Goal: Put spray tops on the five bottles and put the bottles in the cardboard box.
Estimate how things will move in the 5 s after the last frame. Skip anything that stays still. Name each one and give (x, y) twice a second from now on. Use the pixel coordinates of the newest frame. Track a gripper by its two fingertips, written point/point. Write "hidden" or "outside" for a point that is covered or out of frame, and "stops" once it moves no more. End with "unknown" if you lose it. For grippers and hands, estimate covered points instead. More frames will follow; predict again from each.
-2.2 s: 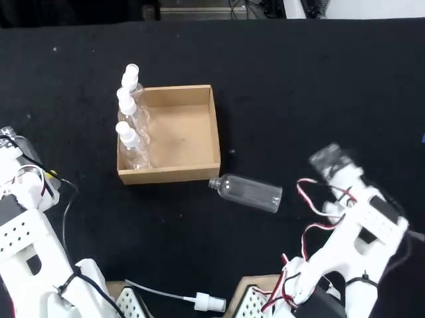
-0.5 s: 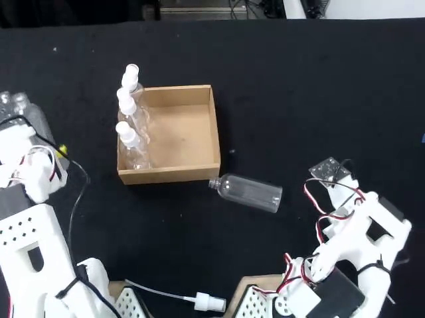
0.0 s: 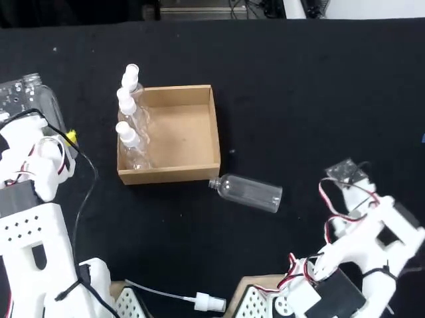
clear plastic bottle: (50, 118) (44, 120) (37, 122) (42, 120) (55, 117) (79, 117) (137, 129) (137, 129) (137, 129) (137, 129) (143, 129)
white spray top with tube: (365, 260) (331, 214) (297, 168) (268, 126) (244, 87) (244, 73) (326, 140) (335, 129) (295, 86) (251, 94) (275, 95)
left gripper: (39, 140)/(72, 131) (32, 139)/(68, 128) (25, 138)/(65, 125) (27, 132)/(73, 117) (37, 122)/(88, 108) (58, 116)/(116, 104) (116, 126)/(177, 121) (116, 126)/(177, 121) (117, 126)/(178, 121) (117, 126)/(178, 121) (122, 126)/(182, 123)
right gripper: (348, 242)/(363, 233) (314, 200)/(333, 193) (281, 159)/(304, 152) (251, 120)/(280, 112) (223, 84)/(260, 74) (218, 72)/(262, 58) (287, 141)/(333, 120) (292, 126)/(331, 100) (249, 90)/(291, 58) (210, 104)/(249, 66) (228, 104)/(266, 63)

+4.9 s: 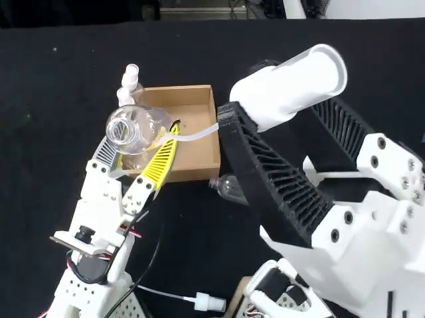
clear plastic bottle: (137, 129) (164, 126) (171, 133) (172, 133) (172, 132) (173, 132) (172, 132) (171, 132) (170, 133) (171, 133) (175, 132)
white spray top with tube: (274, 95) (282, 94) (164, 48) (176, 39) (177, 41) (185, 40) (180, 41) (171, 49) (163, 57) (160, 63) (167, 110)
left gripper: (117, 126)/(179, 121) (143, 128)/(196, 133) (154, 129)/(199, 139) stops
right gripper: (227, 105)/(266, 63) (232, 103)/(269, 61) (134, 59)/(184, 28) (150, 45)/(194, 21) (152, 48)/(193, 24) (159, 46)/(204, 22) (154, 47)/(199, 24) (146, 57)/(189, 31) (139, 65)/(180, 38) (141, 70)/(171, 46) (145, 113)/(183, 72)

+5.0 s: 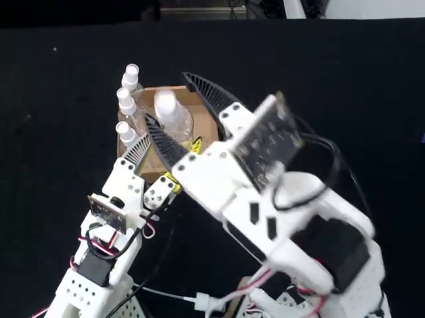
clear plastic bottle: (175, 132) (174, 133) (176, 133) (182, 138) (189, 148) (196, 150) (199, 151) (200, 153) (201, 152) (208, 143) (217, 130)
white spray top with tube: (167, 110) (169, 113) (170, 116) (173, 127) (176, 145) (186, 145) (193, 145) (194, 147) (200, 147) (211, 138) (223, 124)
left gripper: (154, 129)/(201, 137) (155, 129)/(201, 137) (157, 130)/(203, 139) (161, 134)/(211, 145) (168, 141)/(220, 153) (176, 144)/(228, 159) (181, 146)/(230, 163) (182, 146)/(230, 165) (182, 144)/(228, 165) (180, 142)/(224, 166) (174, 139)/(219, 168)
right gripper: (145, 113)/(183, 72) (170, 147)/(207, 105) (163, 160)/(217, 107) (160, 158)/(209, 109) (161, 160)/(194, 120) (168, 154)/(199, 125) (173, 154)/(204, 128) (173, 156)/(204, 130) (175, 155)/(207, 129) (183, 144)/(215, 121) (193, 128)/(226, 108)

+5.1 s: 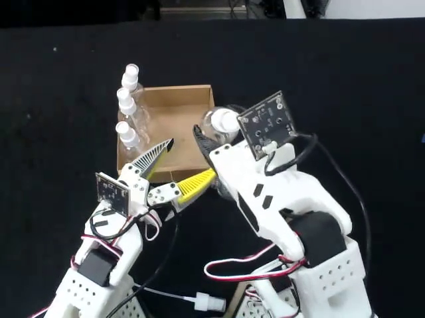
clear plastic bottle: (218, 127) (206, 116) (193, 106) (193, 99) (193, 100) (193, 104) (193, 107) (195, 107) (198, 106) (200, 106) (202, 106)
white spray top with tube: (225, 121) (209, 104) (194, 93) (196, 87) (196, 87) (195, 91) (194, 94) (196, 94) (198, 93) (201, 92) (203, 92)
left gripper: (173, 138)/(218, 168) (185, 165)/(211, 177) (181, 174)/(188, 176) (176, 188)/(183, 191) (103, 160)/(111, 159) (72, 151)/(79, 150) (41, 143)/(48, 140) (36, 141)/(42, 138) stops
right gripper: (195, 125)/(228, 106) (186, 114)/(218, 101) (175, 107)/(206, 97) (174, 94)/(207, 89) (174, 95)/(207, 89) (175, 99)/(207, 93) (176, 103)/(207, 96) (179, 103)/(209, 97) (182, 102)/(212, 97) (184, 103)/(214, 98) (186, 107)/(216, 99)

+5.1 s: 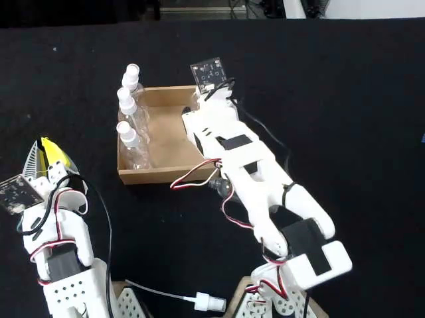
white spray top with tube: (203, 91) (200, 91) (201, 90) (201, 90) (200, 89) (199, 87) (198, 86) (197, 83) stops
right gripper: (186, 107)/(216, 99) (187, 97)/(217, 93) (193, 109)/(222, 101) (196, 124)/(220, 116) (196, 126)/(217, 118) (196, 124)/(215, 117) (196, 121)/(213, 115) (197, 117)/(214, 112) (202, 116)/(220, 110) (218, 156)/(235, 139) (230, 203)/(244, 174)

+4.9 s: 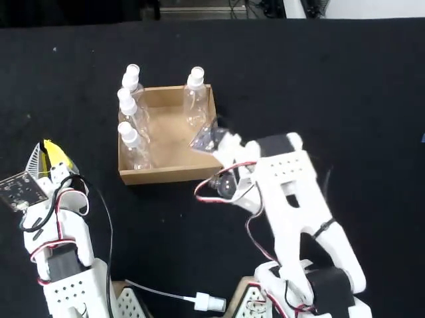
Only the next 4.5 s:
clear plastic bottle: (247, 193) (244, 194) (249, 197) (299, 197) (337, 193) hidden hidden (320, 187) (329, 192) (356, 199)
left gripper: (39, 142)/(45, 139) (39, 142)/(45, 139) (39, 142)/(45, 139) (39, 142)/(45, 139) (39, 142)/(45, 139) (40, 142)/(45, 139) (40, 142)/(46, 139) (37, 141)/(43, 138) (64, 128)/(73, 129) (154, 215)/(162, 222)
right gripper: (229, 202)/(244, 174) (232, 205)/(244, 178) (241, 208)/(254, 183) (289, 205)/(311, 189) (324, 197)/(351, 191) (319, 195)/(348, 194) (316, 195)/(346, 195) (311, 185)/(339, 184) (317, 183)/(344, 183) (344, 192)/(370, 198)

